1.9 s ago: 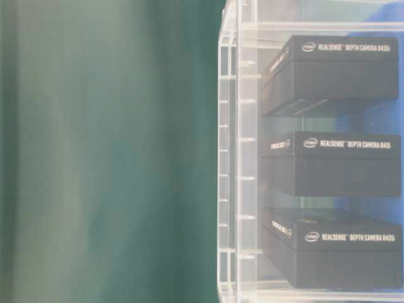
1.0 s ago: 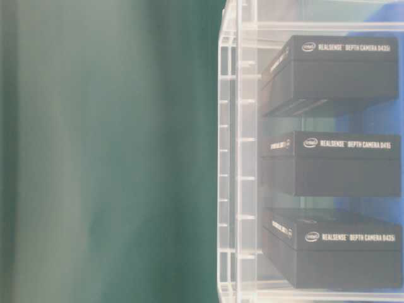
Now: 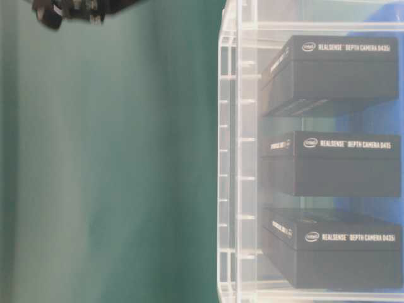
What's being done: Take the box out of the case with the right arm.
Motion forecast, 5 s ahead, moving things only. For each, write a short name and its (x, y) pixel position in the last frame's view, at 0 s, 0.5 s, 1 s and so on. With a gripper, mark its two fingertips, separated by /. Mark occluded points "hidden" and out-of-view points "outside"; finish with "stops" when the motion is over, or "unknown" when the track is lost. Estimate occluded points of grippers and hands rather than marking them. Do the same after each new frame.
robot's right gripper: outside (169, 91)/(176, 21) (170, 180)/(181, 108) (175, 215)/(189, 141) (177, 216)/(191, 142) (178, 213)/(191, 138) (178, 212)/(191, 138) (179, 209)/(191, 135) (186, 210)/(197, 136) (238, 204)/(243, 129) (270, 200)/(275, 126)

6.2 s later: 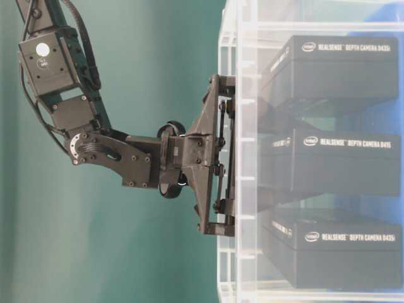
black RealSense D415 box: (331, 162) (329, 161) (244, 157) (150, 160) (134, 157) (131, 155) (131, 153) (131, 153) (131, 153) (130, 153) (119, 153)
robot's right gripper: (309, 192)/(313, 138) (307, 192)/(311, 138) (219, 190)/(223, 136) (147, 190)/(153, 137) (127, 186)/(132, 132) (127, 186)/(132, 132) (128, 184)/(132, 129) (127, 184)/(132, 129) (127, 183)/(132, 129) (127, 183)/(131, 129) (120, 190)/(125, 129)

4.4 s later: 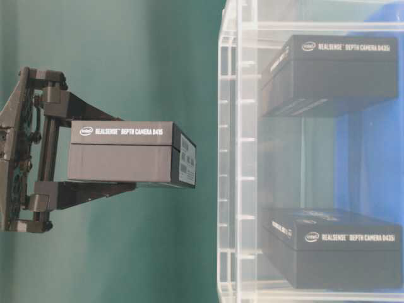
black RealSense D415 box: (131, 153) (126, 153) (102, 140) (86, 106) (235, 127) (382, 148) (391, 152) (386, 160) stops
robot's right gripper: (128, 183)/(132, 129) (124, 185)/(128, 128) (99, 200)/(108, 121) (76, 176)/(87, 76) (179, 192)/(179, 95) (349, 200)/(354, 102) outside outside (354, 208)/(368, 80) (215, 189)/(223, 63) (190, 110)/outside

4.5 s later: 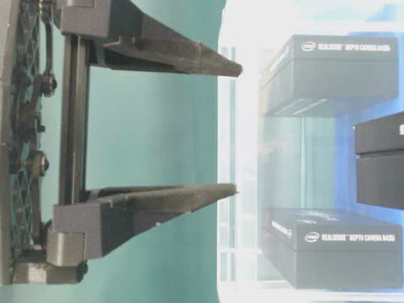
robot's right gripper: (216, 189)/(223, 63) (192, 113)/outside outside outside outside outside outside outside (182, 79)/(187, 10) (177, 198)/(189, 130) (194, 267)/(209, 196)

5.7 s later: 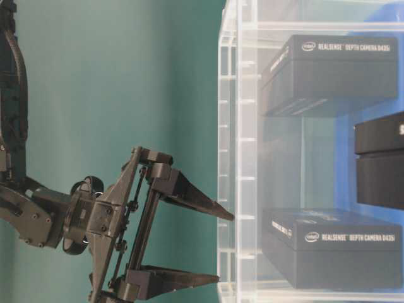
black RealSense D435i box: (333, 249) (333, 249) (333, 249) (333, 249) (333, 249) (333, 249) (333, 249) (333, 249) (332, 246) (319, 241) (292, 236)
robot's right gripper: (207, 285)/(226, 215) (209, 280)/(226, 207) (208, 280)/(227, 207) (212, 281)/(231, 208) (220, 279)/(237, 206) (244, 278)/(260, 205) (280, 276)/(296, 205) (301, 279)/(316, 207) (304, 265)/(316, 209) (297, 266)/(308, 213) (226, 259)/(236, 205)

